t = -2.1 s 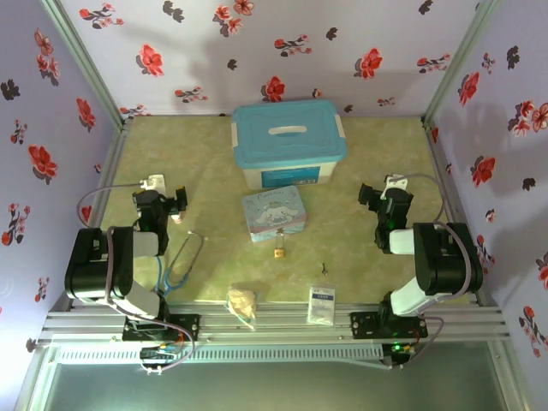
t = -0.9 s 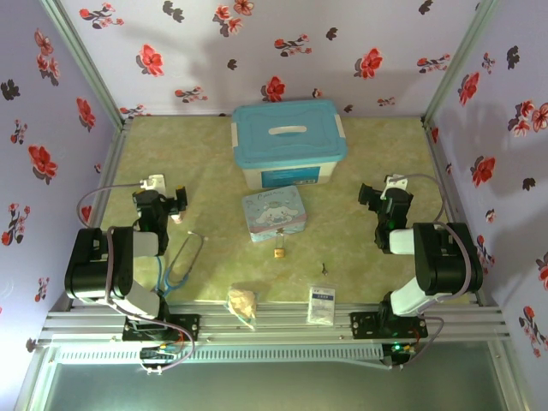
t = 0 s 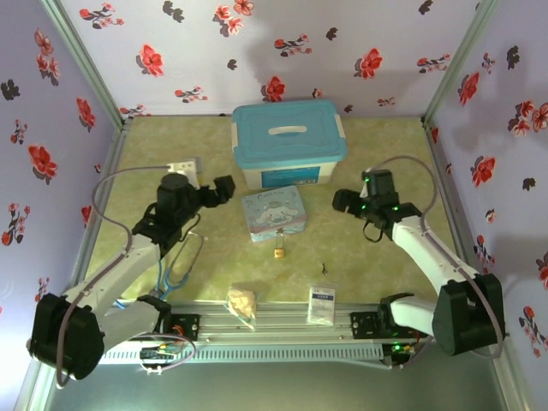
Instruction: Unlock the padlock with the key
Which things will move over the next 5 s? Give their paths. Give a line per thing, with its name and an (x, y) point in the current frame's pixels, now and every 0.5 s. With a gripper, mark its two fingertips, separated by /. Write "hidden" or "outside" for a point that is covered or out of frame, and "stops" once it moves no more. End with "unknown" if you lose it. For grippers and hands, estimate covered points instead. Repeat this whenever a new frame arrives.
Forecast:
robot's left gripper: (201, 180)/(228, 177) (269, 212)/(296, 215) (285, 222)/(312, 226) (287, 221)/(315, 224) (287, 222)/(315, 224) (286, 223)/(314, 226) (286, 224)/(314, 226) (286, 225)/(313, 226) (284, 224)/(311, 225) (285, 225)/(309, 222) (304, 232)/(318, 219)
robot's right gripper: (339, 199)/(363, 206) (324, 264)/(342, 264) (326, 270)/(338, 270) (329, 273)/(339, 272) (329, 272)/(337, 272) (321, 266)/(329, 266) (322, 268)/(330, 268) (324, 271)/(330, 270) (326, 268)/(326, 268) (327, 251)/(327, 250) (319, 236)/(320, 236)

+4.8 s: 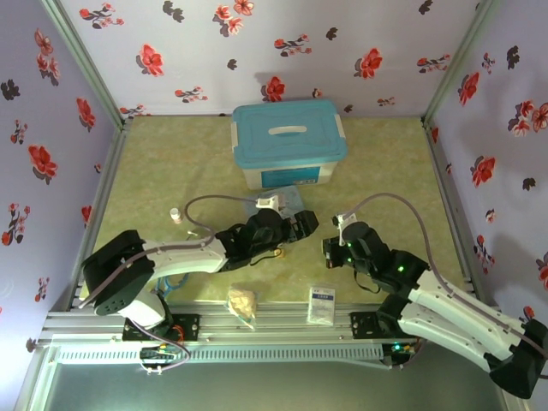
small key: hidden hidden hidden hidden hidden (300, 220) (301, 213) (301, 209) (301, 210) (304, 216) (307, 221)
robot's left gripper: (297, 226)/(316, 218) (309, 227)/(313, 207) (308, 221)/(306, 207) (306, 217)/(305, 212) (304, 215)/(304, 214) (298, 200)/(298, 200) (308, 188)/(308, 188) (313, 190)/(313, 190) (314, 190)/(314, 190) (302, 187)/(316, 189) (283, 212)/(302, 213)
robot's right gripper: (325, 241)/(325, 241) (310, 219)/(311, 219) (304, 220)/(305, 220) (307, 222)/(307, 222) (308, 224)/(309, 224) (309, 214)/(322, 211) (307, 210)/(308, 205) (306, 211)/(306, 208) (306, 209)/(306, 208) (307, 208)/(307, 208) (317, 219)/(318, 219)

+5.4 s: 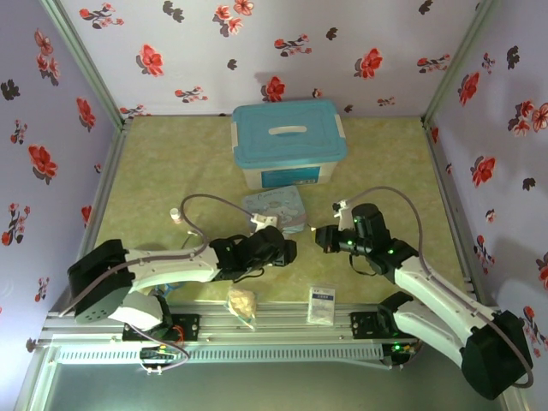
small key: (309, 226) (309, 227) (310, 229) (311, 231) (311, 233) (311, 236) (310, 238) (298, 252) (293, 252) (291, 249) (290, 246)
robot's left gripper: (277, 245)/(293, 246) (273, 247)/(286, 248) (274, 248)/(286, 248) (277, 245)/(291, 246) (281, 244)/(293, 244) (284, 245)/(290, 245) (286, 246)/(289, 246) (285, 243)/(288, 242) (286, 238)/(288, 236) stops
robot's right gripper: (314, 233)/(315, 233) (315, 235)/(315, 235) (315, 234)/(316, 234) (316, 238)/(317, 238) (317, 239)/(317, 239) (318, 242)/(319, 242) (315, 246)/(315, 246) (301, 257)/(301, 257) (296, 262)/(297, 262) (296, 255)/(296, 256) (295, 253)/(296, 254)

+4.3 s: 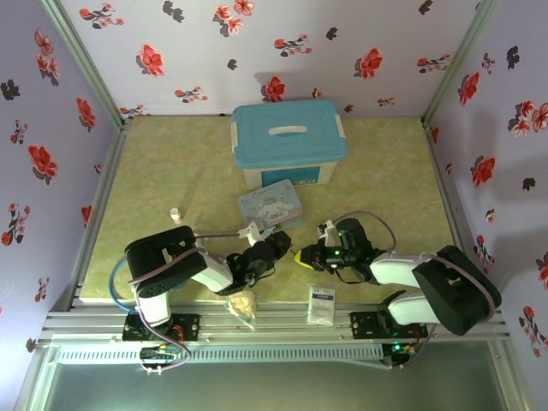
small key: (292, 250) (291, 247) (289, 245) (288, 242) (289, 241) (291, 240) (292, 239) hidden hidden hidden hidden
light blue cartoon tin box: (271, 208) (270, 207) (270, 207) (270, 206) (270, 205) (271, 203) (274, 204) (279, 207) (284, 211) stops
robot's right gripper: (296, 258)/(297, 258) (296, 255)/(296, 255) (294, 251)/(294, 252) (291, 247)/(291, 248) (291, 243)/(291, 243) (295, 242)/(295, 242) (296, 240)/(296, 241) (302, 235)/(308, 239) (301, 253)/(310, 250) (296, 261)/(304, 256) (294, 259)/(298, 256)

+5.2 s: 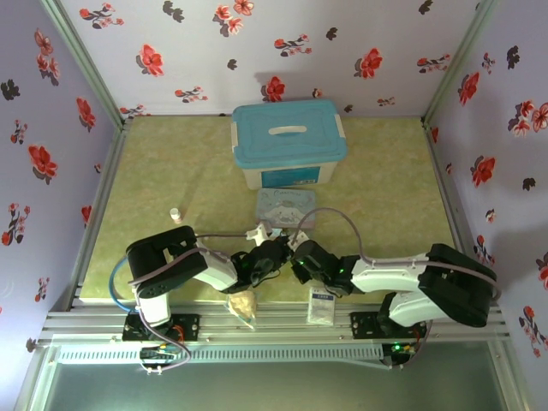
robot's left gripper: (294, 242)/(296, 240) (294, 242)/(296, 241) (290, 241)/(292, 240) (287, 243)/(289, 241) (284, 242)/(289, 240) (285, 243)/(292, 242) (278, 245)/(283, 245) (273, 246)/(279, 247) (267, 246)/(273, 248) (270, 250)/(276, 252) (272, 252)/(281, 256)
robot's right gripper: (295, 257)/(297, 256) (292, 260)/(293, 259) (290, 257)/(299, 253) (301, 227)/(314, 227) (300, 219)/(314, 220) (299, 217)/(312, 219) (300, 217)/(312, 218) (300, 217)/(313, 218) (301, 216)/(313, 217) stops

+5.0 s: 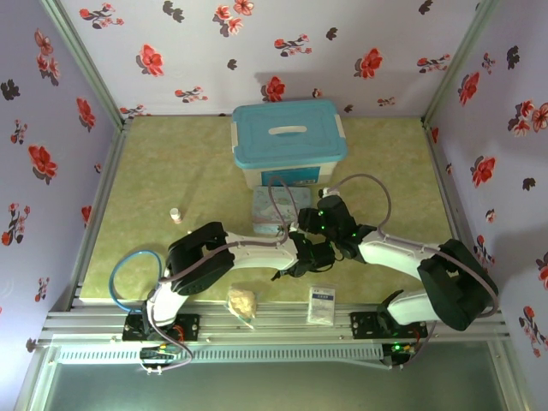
small key: hidden hidden (271, 259) (268, 258) hidden (266, 257) (265, 253) (264, 245) (263, 238) (283, 238) (292, 239)
brass padlock: hidden hidden (277, 248) hidden hidden hidden hidden hidden (273, 232) (291, 231) (299, 233)
light blue cartoon tin box: (281, 211) (281, 211) (281, 211) (281, 211) (281, 211) (281, 211) (282, 210) (283, 208) (285, 206) (289, 205) (294, 205)
robot's left gripper: (272, 252)/(281, 256) (271, 234)/(288, 236) (252, 241)/(265, 239) (250, 240)/(262, 236) (246, 241)/(258, 238) (243, 242)/(255, 239) (242, 230)/(256, 226) (245, 201)/(263, 200) (252, 197)/(265, 197) stops
robot's right gripper: (303, 213)/(316, 215) (317, 218)/(331, 219) (293, 249)/(306, 248) (277, 251)/(290, 249) (271, 250)/(285, 248) (271, 248)/(280, 247) (275, 248)/(279, 248) (275, 244)/(277, 245) (274, 232)/(276, 233) (293, 232)/(294, 233) (305, 231)/(306, 231)

